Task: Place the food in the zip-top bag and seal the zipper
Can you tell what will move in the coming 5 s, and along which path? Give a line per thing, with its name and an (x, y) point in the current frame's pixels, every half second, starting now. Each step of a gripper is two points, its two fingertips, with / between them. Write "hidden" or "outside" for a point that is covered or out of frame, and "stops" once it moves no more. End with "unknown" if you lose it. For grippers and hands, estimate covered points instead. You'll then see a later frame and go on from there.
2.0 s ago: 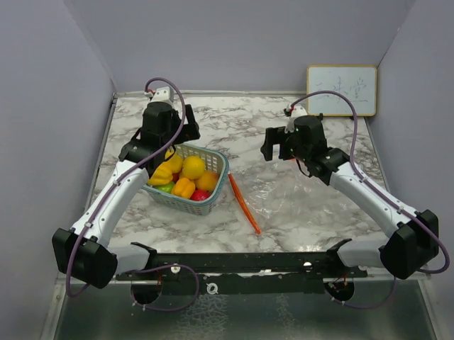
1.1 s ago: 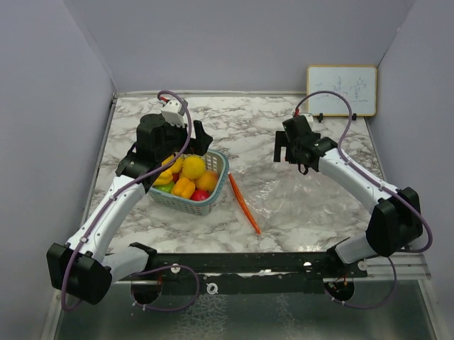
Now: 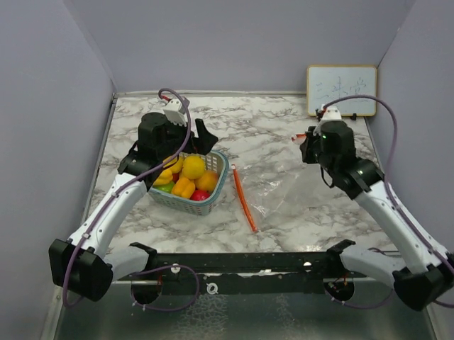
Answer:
clear zip-top bag with orange zipper: (302, 172) (275, 163) (274, 163) (273, 161) (268, 147) (265, 146) (268, 145) (268, 147) (255, 142) (229, 125) (202, 108)
robot's left gripper: (197, 133)/(218, 138) (228, 134)/(236, 130) (254, 147)/(259, 140) (264, 147)/(265, 146) (259, 141)/(259, 141) (255, 144)/(255, 144) (262, 144)/(262, 144) (236, 131)/(236, 131) (227, 128)/(227, 128) (227, 110)/(227, 110) (190, 81)/(190, 81)
robot's right gripper: (301, 146)/(303, 146) (275, 155)/(276, 154) (273, 158)/(274, 156) (273, 163)/(274, 162) (279, 145)/(288, 137) (266, 128)/(276, 125) (269, 129)/(278, 129) (304, 138)/(306, 139) (280, 134)/(296, 132) (259, 130)/(275, 120) (242, 126)/(256, 122)

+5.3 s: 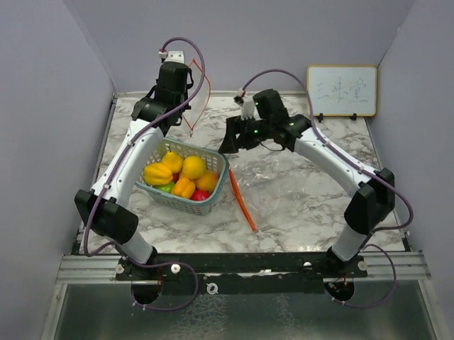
clear zip-top bag with orange zipper: (188, 99) (161, 93) (149, 87) (151, 90) (163, 114) (175, 133) (176, 136) (175, 137) (176, 144) (178, 146) (179, 147)
clear zip-top bag with orange zipper: (270, 193) (270, 193) (279, 195) (291, 196) (298, 197) (302, 198) stops
light blue plastic basket: (181, 176) (179, 176) (198, 165) (224, 151) (236, 148) (243, 147) stops
yellow bell pepper: (157, 174) (155, 174) (178, 158) (210, 137) (221, 133) (228, 131) stops
yellow pear: (172, 161) (170, 162) (195, 151) (229, 136) (241, 135) (248, 135) (248, 135) (248, 135) (248, 135) (248, 135) hidden
orange bell pepper: (184, 188) (181, 189) (197, 177) (218, 162) (227, 159) (232, 157) (232, 157) (232, 157) (232, 157) (233, 157) (236, 155)
orange peach with green leaf: (206, 181) (204, 182) (220, 176) (242, 168) (250, 167) (255, 166) (255, 166) (255, 166) (255, 166) (256, 166) (258, 163)
round yellow apple: (193, 167) (191, 169) (211, 160) (238, 150) (248, 149) (254, 149) (254, 149) (254, 149) (254, 149) (255, 149) (257, 146)
green lime: (165, 186) (162, 187) (182, 172) (209, 152) (219, 149) (226, 147) stops
red apple: (200, 196) (197, 198) (209, 187) (225, 174) (233, 172) (238, 171) (238, 171) (238, 171) (238, 171) (238, 171) (241, 168)
red-orange tomato: (176, 176) (174, 177) (194, 164) (222, 148) (233, 145) (240, 144) stops
yellow mango: (189, 178) (187, 178) (205, 170) (231, 159) (239, 157) (245, 156) (245, 156) (245, 156) (245, 156) (245, 156) (248, 154)
robot's left gripper: (177, 99)/(177, 99) (153, 93)/(153, 93) (145, 92)/(145, 92) (148, 90)/(149, 90) (154, 113)/(154, 113) (173, 132)/(173, 132) (173, 138)/(173, 138) (170, 138)/(170, 138) (171, 143)/(172, 143) (174, 146)/(174, 146) (174, 146)/(175, 146)
robot's right gripper: (219, 151)/(233, 147) (213, 161)/(227, 155) (224, 154)/(226, 152) (267, 156)/(272, 157) (262, 147)/(284, 144) (230, 129)/(249, 124) (216, 126)/(234, 122) (221, 129)/(238, 126) (229, 127)/(230, 127) (218, 134)/(241, 128) (219, 133)/(240, 127)

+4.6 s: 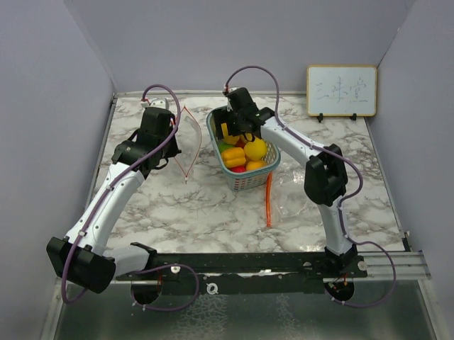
clear zip-top bag with orange zipper: (179, 147) (179, 147) (180, 147) (185, 150) (189, 151) (192, 152) (195, 152) (195, 155) (202, 156) stops
clear zip-top bag with orange zipper: (302, 198) (303, 196) (305, 197) (312, 199) stops
light blue plastic basket: (243, 147) (245, 144) (248, 142) (252, 143) stops
yellow bell pepper: (229, 132) (231, 132) (235, 130) (241, 118) (236, 119) (224, 127) (216, 133) (192, 161) (195, 173) (200, 173) (200, 173)
orange bell pepper: (233, 157) (237, 154) (239, 153) (244, 153) stops
orange peach with green leaf: (256, 166) (259, 162) (261, 161) (266, 161) stops
round yellow apple: (255, 149) (258, 146) (260, 145) stops
red apple: (238, 171) (242, 167) (245, 165) (251, 167) stops
red-orange tomato: (240, 144) (242, 142) (244, 140) (245, 138) hidden hidden hidden hidden (247, 136) (247, 136) hidden
robot's left gripper: (174, 146)/(174, 146) (174, 146)/(175, 146) (176, 147)/(176, 147) (180, 148)/(181, 148) (191, 147)/(191, 147) (194, 147)/(194, 147) (197, 142)/(197, 142) stops
robot's right gripper: (217, 135)/(240, 129) (219, 132)/(240, 126) (233, 128)/(243, 126) (240, 124)/(253, 120) (228, 128)/(239, 124) (207, 127)/(212, 125) (212, 132)/(222, 132) (204, 131)/(224, 129) (217, 124)/(241, 121) (243, 129)/(263, 126) (249, 127)/(254, 127)

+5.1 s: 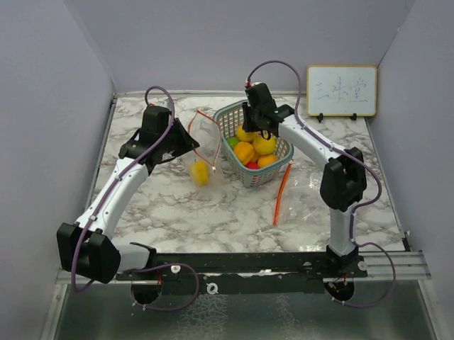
yellow bell pepper: (200, 173) (200, 173) (200, 173) (198, 172) (191, 170) stops
yellow pear: (246, 132) (223, 127) (207, 133) (207, 140) (207, 151) (208, 156) (204, 155) stops
orange bell pepper: (244, 152) (244, 152) (244, 152) (244, 152) (244, 152) (244, 152) (244, 152) (244, 147) (239, 133) (230, 113) (196, 120)
orange peach with green leaf: (267, 161) (267, 161) (267, 161) (267, 161) (267, 161) (267, 161) (267, 161) (266, 158) (265, 153) stops
yellow mango: (254, 154) (254, 154) (254, 154) (254, 154) (254, 154) (254, 154) (254, 154) (251, 152) (250, 148) stops
robot's right gripper: (247, 126)/(252, 125) (232, 104)/(237, 102) (209, 132)/(213, 132) (207, 131)/(214, 129) (204, 138)/(227, 126) (243, 115)/(266, 113) (241, 145)/(259, 144) (235, 156)/(255, 157) (239, 143)/(246, 143) (231, 123)/(238, 122) (206, 131)/(210, 129)

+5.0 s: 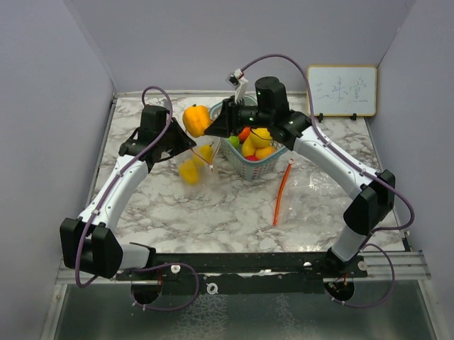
clear zip-top bag with orange zipper: (199, 154) (198, 154) (200, 154) (195, 148) (198, 153) (196, 150) (195, 149) (195, 149) (194, 148) stops
yellow bell pepper: (189, 171) (189, 175) (193, 176) (187, 167) (184, 166) (183, 162) (184, 163) (186, 166) (184, 166) stops
yellow pear: (203, 154) (201, 155) (204, 154) (198, 147) (200, 152) (197, 148) (196, 147) (195, 148) (193, 147) stops
orange bell pepper: (196, 120) (196, 143) (200, 164) (200, 169) (200, 175) (199, 171) (200, 170) (203, 171) (203, 170) stops
round yellow apple: (260, 137) (260, 137) (260, 137) (260, 137) (260, 137) (260, 137) (252, 132) (238, 123) (232, 125) (239, 127) (243, 129)
robot's left gripper: (195, 143)/(195, 143) (195, 139)/(195, 139) (196, 139)/(196, 139) (193, 131)/(193, 131) (195, 129)/(195, 129) (193, 132)/(193, 132) (193, 137)/(193, 137) (191, 138)/(191, 138) (191, 136)/(191, 136) stops
robot's right gripper: (207, 130)/(210, 128) (216, 142)/(221, 141) (213, 133)/(231, 127) (232, 117)/(253, 115) (230, 124)/(250, 122) (241, 129)/(261, 125) (249, 137)/(270, 132) (239, 135)/(257, 131) (227, 125)/(250, 119) (244, 142)/(268, 136) (251, 155)/(273, 148)

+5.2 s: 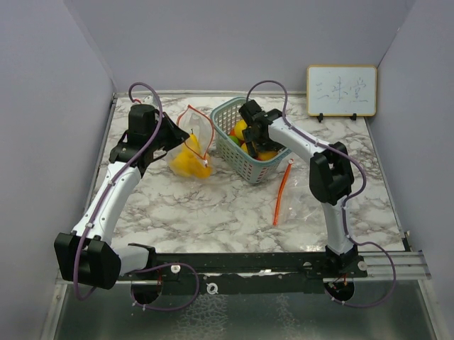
clear zip-top bag with orange zipper: (192, 145) (192, 145) (192, 145) (192, 145) (193, 145) (199, 147) (201, 148) (202, 153) (203, 153) (201, 151) (199, 149)
yellow bell pepper: (182, 164) (182, 164) (182, 164) (182, 164) (183, 163) (190, 166) (189, 167) (191, 171) (192, 171) (190, 168) (189, 165)
yellow pear: (191, 145) (190, 145) (190, 145) (190, 145) (192, 145) (197, 148) (196, 151) (198, 155) (198, 155) (197, 152) (195, 149)
orange bell pepper: (201, 168) (200, 168) (200, 168) (200, 168) (203, 167) (211, 169) (211, 168) (212, 175) (213, 176) (212, 172) (211, 168)
orange peach with green leaf: (266, 153) (260, 147) (253, 138) (245, 123) (216, 114) (201, 124) (208, 143) (204, 151) (202, 152) (201, 149) (199, 145)
robot's left gripper: (188, 135)/(188, 134) (188, 135)/(188, 134) (188, 135)/(188, 135) (188, 135)/(188, 134) (190, 133)/(190, 133) (196, 134)/(196, 134) (200, 129)/(200, 129) (200, 140)/(200, 140) (205, 137)/(205, 137) (206, 135)/(206, 135) (205, 130)/(205, 130)
robot's right gripper: (256, 157)/(276, 151) (259, 155)/(271, 151) (242, 135)/(256, 132) (237, 117)/(250, 116) (210, 112)/(216, 111) (199, 119)/(208, 120) (201, 138)/(215, 136) (204, 128)/(227, 122) (213, 148)/(225, 129) (209, 158)/(214, 142) (204, 160)/(205, 157)

